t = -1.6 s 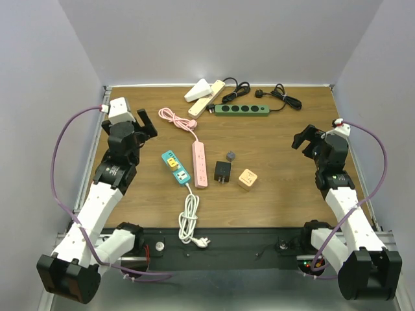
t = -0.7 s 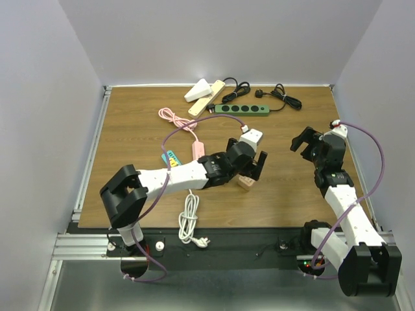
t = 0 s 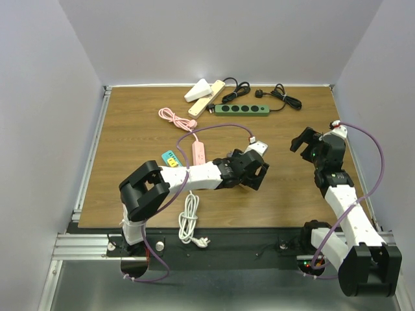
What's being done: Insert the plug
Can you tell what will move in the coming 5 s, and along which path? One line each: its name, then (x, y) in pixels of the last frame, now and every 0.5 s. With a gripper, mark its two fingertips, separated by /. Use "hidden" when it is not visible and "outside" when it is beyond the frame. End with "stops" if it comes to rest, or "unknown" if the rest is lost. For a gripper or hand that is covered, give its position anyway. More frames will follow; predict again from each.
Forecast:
beige cube plug adapter: hidden hidden (233, 170) (233, 138) (240, 132) (241, 129) (242, 128) (243, 125) (231, 125) (212, 133) (203, 151)
robot's left gripper: (240, 171)/(257, 181) (243, 176)/(257, 184) (237, 173)/(249, 179) (227, 132)/(237, 137) (233, 127)/(237, 134) (234, 124)/(236, 132) (238, 128)/(240, 135) (234, 126)/(239, 134) (196, 135)/(211, 135) (168, 138)/(185, 132) (169, 142)/(186, 137)
robot's right gripper: (295, 139)/(314, 148) (292, 137)/(312, 146) (286, 133)/(306, 140) (266, 126)/(273, 121) (251, 138)/(249, 128) (246, 140)/(243, 127) (244, 135)/(242, 124) (244, 131)/(242, 123) (237, 110)/(240, 104) (206, 136)/(213, 131) (198, 151)/(207, 146)

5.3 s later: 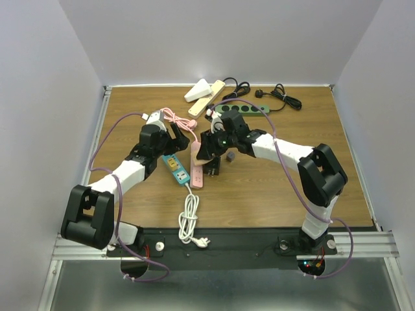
beige cube plug adapter: (202, 157) (205, 161) (213, 159) (223, 158) (233, 155) (236, 152) (235, 152) (232, 152) (227, 151) (227, 152) (225, 155)
pink power strip: (196, 165) (196, 165) (198, 164) (206, 164) (215, 164) stops
black cube plug adapter: (212, 165) (222, 167) (230, 167) (238, 168) (242, 169) stops
robot's left gripper: (172, 144)/(188, 139) (179, 142)/(195, 139) (192, 150)/(203, 149) (203, 150)/(209, 150) (210, 154)/(223, 157) (202, 150)/(218, 153) (207, 158)/(217, 160) (210, 162)/(214, 163) stops
robot's right gripper: (196, 157)/(205, 152) (199, 162)/(209, 157) (209, 165)/(220, 161) (218, 158)/(229, 153) (228, 154)/(241, 149) (231, 152)/(243, 146) (229, 153)/(240, 146) (226, 152)/(236, 145) (222, 152)/(232, 144) (223, 154)/(232, 146) (220, 158)/(228, 149)

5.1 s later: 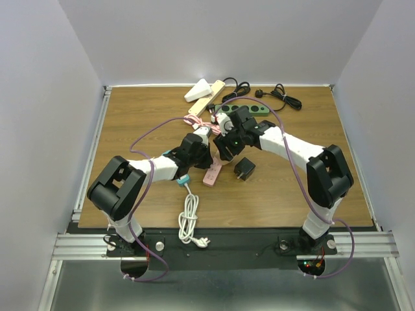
robot's left gripper: (212, 161)/(212, 161) (213, 161)/(213, 161) (213, 161)/(213, 161) (213, 161)/(213, 161) (213, 160)/(213, 160) (213, 160)/(213, 160) (213, 160)/(213, 160) (213, 161)/(213, 161) (207, 166)/(207, 166) (200, 161)/(200, 161) (204, 166)/(210, 167)
robot's right gripper: (220, 158)/(229, 149) (220, 156)/(228, 146) (221, 157)/(228, 147) (220, 157)/(227, 147) (219, 158)/(226, 147) (219, 158)/(225, 147) (218, 158)/(224, 147) (216, 157)/(221, 145) (215, 158)/(220, 146) (214, 159)/(220, 148) (212, 156)/(219, 146)

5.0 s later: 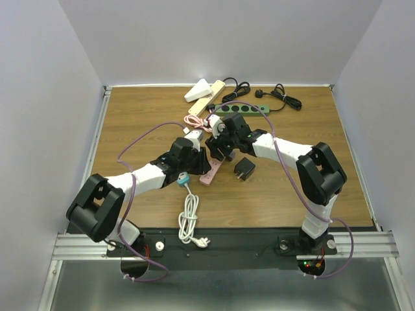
robot's left gripper: (204, 166)/(210, 167) (203, 170)/(208, 170) (206, 166)/(208, 166) (206, 165)/(208, 166) (207, 166)/(208, 166) (207, 165)/(208, 165) (207, 164)/(208, 165) (206, 165)/(207, 165) (200, 169)/(203, 169) stops
robot's right gripper: (211, 156)/(219, 146) (212, 156)/(220, 146) (213, 157)/(222, 147) (211, 159)/(222, 150) (213, 161)/(225, 154) (211, 163)/(225, 158) (210, 164)/(225, 159) (209, 164)/(224, 160) (208, 167)/(223, 164) stops

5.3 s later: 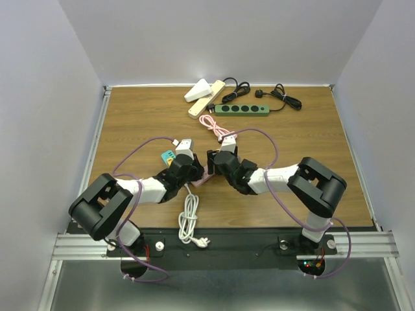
beige cube plug adapter: (218, 157) hidden hidden hidden (219, 159) (219, 161) (218, 160) (215, 149) (217, 143) (220, 141) (220, 141)
pink power strip: (211, 169) (211, 169) (212, 170) (212, 170) (213, 170) (213, 172) (212, 171) (210, 161) (212, 156) (213, 155) hidden
cream power strip: (207, 99) (207, 99) (207, 99) (207, 99) (207, 99) (207, 99) (207, 99) (203, 96) (201, 94) stops
robot's left gripper: (200, 169)/(203, 169) (200, 169)/(203, 169) (201, 169)/(204, 169) (202, 170)/(205, 170) (203, 170)/(205, 170) (204, 172)/(206, 172) (204, 173)/(206, 173) (202, 164)/(206, 164) (200, 165)/(208, 164) (207, 160)/(219, 163) (241, 149)/(254, 160)
robot's right gripper: (207, 168)/(223, 164) (207, 165)/(222, 161) (207, 165)/(223, 160) (210, 172)/(230, 167) (216, 172)/(237, 170) (219, 179)/(238, 176) (219, 176)/(237, 171) (217, 165)/(234, 158) (220, 153)/(240, 149) (226, 132)/(247, 130) (256, 122)/(275, 127)

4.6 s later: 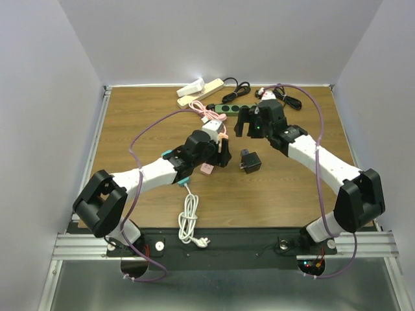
black cube plug adapter: (250, 163) (251, 163) (251, 163) (254, 164) (239, 146) (227, 162) (227, 168) (225, 168) (228, 159) stops
robot's left gripper: (217, 151)/(231, 156) (242, 154)/(254, 165) (243, 153)/(254, 166) (246, 161)/(254, 171) (234, 144)/(240, 156) (222, 159)/(225, 172) (225, 165)/(224, 173) (222, 166)/(217, 173) (224, 168)/(221, 158) (224, 167)/(221, 157) (224, 170)/(220, 160)
robot's right gripper: (235, 127)/(256, 128) (260, 119)/(279, 124) (265, 121)/(283, 127) (266, 120)/(283, 126) (261, 116)/(276, 119) (256, 120)/(266, 120) (247, 151)/(251, 138) (244, 160)/(241, 136) (237, 171)/(227, 141) (232, 167)/(224, 137) (230, 166)/(223, 137)

